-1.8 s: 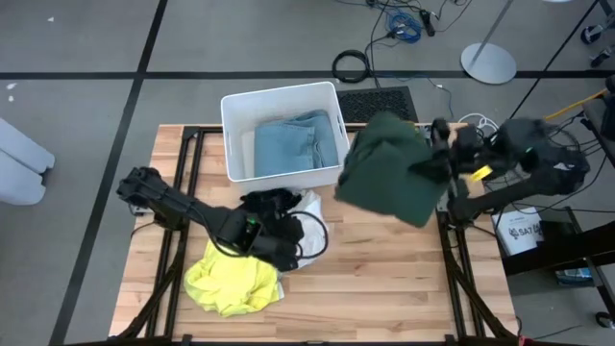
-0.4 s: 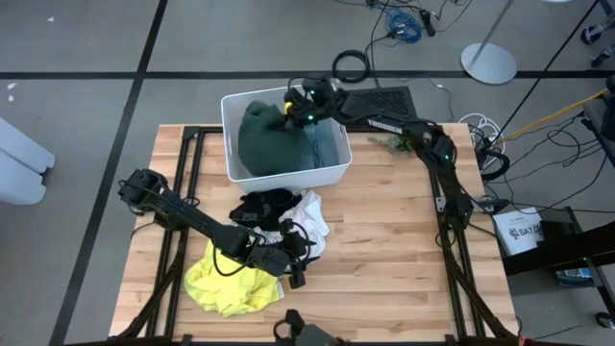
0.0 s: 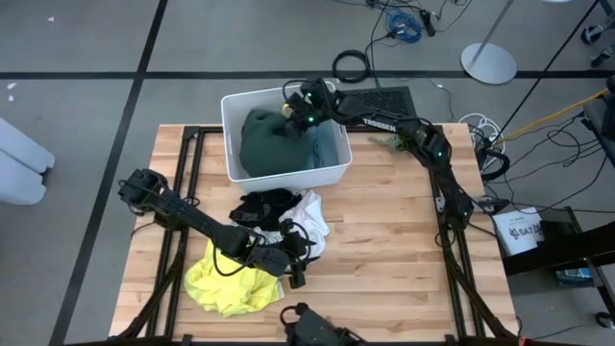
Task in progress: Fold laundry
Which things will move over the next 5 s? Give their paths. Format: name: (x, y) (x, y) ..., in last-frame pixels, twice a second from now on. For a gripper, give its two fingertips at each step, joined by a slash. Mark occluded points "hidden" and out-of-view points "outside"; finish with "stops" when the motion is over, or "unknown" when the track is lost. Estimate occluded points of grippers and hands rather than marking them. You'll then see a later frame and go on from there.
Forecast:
robot's left gripper: (316, 243)/(319, 257) (316, 244)/(319, 258) (316, 246)/(318, 260) (312, 245)/(314, 259) (312, 246)/(315, 259) (314, 246)/(317, 260) (286, 240)/(291, 252) (264, 238)/(269, 250) (253, 258)/(257, 270) (252, 255)/(258, 265) (256, 257)/(256, 258)
robot's right gripper: (274, 131)/(277, 128) (278, 121)/(282, 113) (273, 129)/(273, 127) (272, 157)/(272, 157) (271, 141)/(271, 141) (310, 124)/(310, 124) (378, 211)/(378, 211) (368, 258)/(368, 258) (345, 259)/(345, 259) (343, 266)/(341, 259) (344, 267)/(340, 258)

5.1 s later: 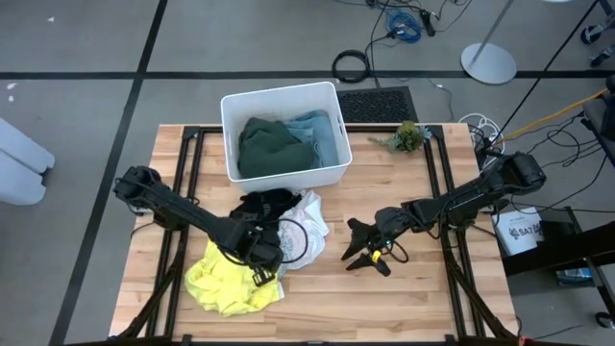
yellow t-shirt: (232, 279) (280, 261) (311, 248) (315, 245) (318, 241) (318, 239) (319, 240) (332, 243) (345, 246) (355, 248) (353, 246)
robot's left gripper: (261, 256)/(262, 257) (300, 238)/(300, 238) (301, 191)/(301, 192) (309, 188)/(309, 189) (301, 185)/(301, 186) (294, 185)/(294, 186) (290, 187)/(290, 187) (289, 186)/(289, 186) (288, 197)/(288, 199) (280, 205)/(285, 219) (363, 277)/(361, 295)
robot's right gripper: (345, 269)/(341, 261) (366, 272)/(358, 265) (377, 264)/(371, 255) (367, 250)/(365, 241) (369, 229)/(368, 220) (364, 203)/(361, 197) (352, 216)/(349, 210) (350, 222)/(350, 222) (399, 221)/(399, 221) (424, 220)/(424, 220) (422, 216)/(422, 216)

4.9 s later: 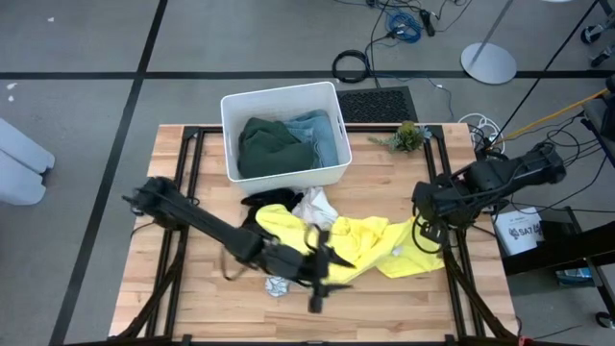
robot's left gripper: (355, 267)/(354, 286) (365, 285)/(361, 300) (347, 269)/(347, 283) (342, 268)/(342, 272) (349, 261)/(349, 262) (310, 226)/(310, 227) (306, 237)/(306, 241) (297, 228)/(296, 238) (327, 249)/(325, 261) (327, 246)/(326, 256) (320, 244)/(318, 253)
robot's right gripper: (425, 216)/(425, 216) (419, 213)/(419, 213) (415, 211)/(415, 211) (412, 211)/(412, 211) (411, 209)/(411, 209) (414, 209)/(414, 209) (415, 213)/(415, 213) (419, 206)/(419, 206) (413, 196)/(413, 196) stops

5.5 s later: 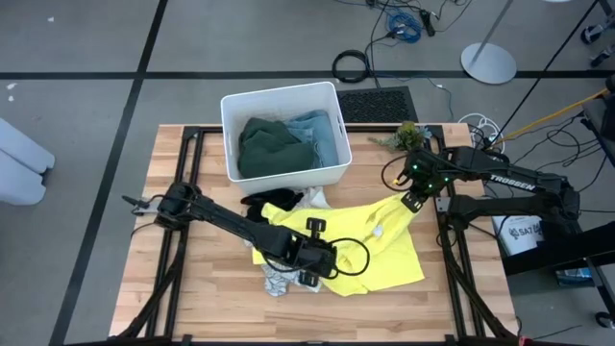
yellow t-shirt: (347, 245) (349, 247) (338, 256) (339, 255) (339, 254) (339, 254) (339, 254) (339, 254) (341, 251) (349, 240) (354, 218)
robot's left gripper: (327, 248)/(327, 249) (336, 257)/(336, 258) (340, 295)/(340, 295) (318, 241)/(316, 252) (341, 237)/(340, 249) (340, 237)/(338, 247) (337, 236)/(335, 246) (334, 236)/(331, 245) (335, 241)/(335, 242) (344, 224)/(344, 224) (332, 181)/(332, 181)
robot's right gripper: (411, 197)/(411, 197) (411, 197)/(411, 197) (411, 199)/(411, 199) (411, 200)/(411, 200) (411, 200)/(411, 200) (410, 199)/(410, 199) (411, 200)/(411, 200) (411, 200)/(411, 200) (410, 199)/(410, 199) (408, 201)/(408, 201) (482, 175)/(482, 175)

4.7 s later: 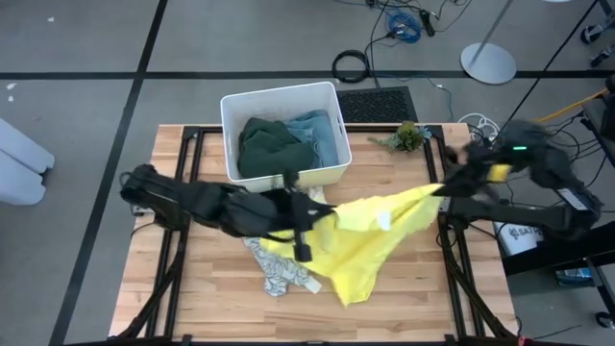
yellow t-shirt: (353, 235) (355, 206) (357, 176) (362, 187) (380, 240) (366, 262) (359, 267) (356, 262) (350, 263) (353, 270) (356, 277)
robot's left gripper: (338, 207)/(338, 207) (335, 159)/(335, 159) (324, 101)/(324, 101) (273, 153)/(273, 153) (304, 288)/(303, 289) outside outside (365, 329)/(365, 329) (360, 324)/(360, 324) outside (313, 318)/(313, 318)
robot's right gripper: (427, 193)/(427, 193) (492, 157)/(492, 157) (430, 88)/(430, 88) (471, 123)/(471, 123) (526, 201)/(526, 201) (502, 246)/(502, 246) (486, 221)/(486, 221) (445, 205)/(445, 205) (425, 259)/(425, 259) outside (432, 313)/(432, 313)

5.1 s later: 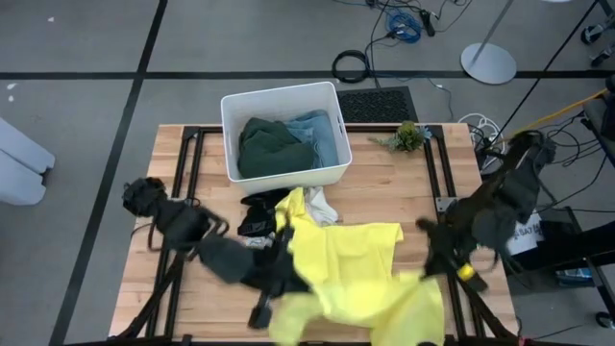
yellow t-shirt: (357, 279) (352, 258) (352, 254) (351, 251) (351, 251) (350, 250) (348, 249) (347, 250) (346, 251) (345, 253) (344, 256)
robot's left gripper: (314, 293)/(314, 293) (315, 220)/(315, 221) (300, 205)/(301, 208) (310, 212)/(312, 224) (379, 277)/(377, 290) (379, 302)/(376, 313) (365, 293)/(363, 304) (367, 293)/(367, 293) (367, 293)/(367, 293) (365, 304)/(365, 304) (365, 304)/(365, 304)
robot's right gripper: (421, 281)/(421, 281) (407, 224)/(407, 224) (402, 204)/(402, 204) (394, 204)/(394, 204) (391, 201)/(391, 201) (386, 201)/(386, 201) (383, 195)/(383, 195) (396, 204)/(396, 204) (384, 216)/(389, 210) (386, 236)/(394, 227) (382, 236)/(387, 231)

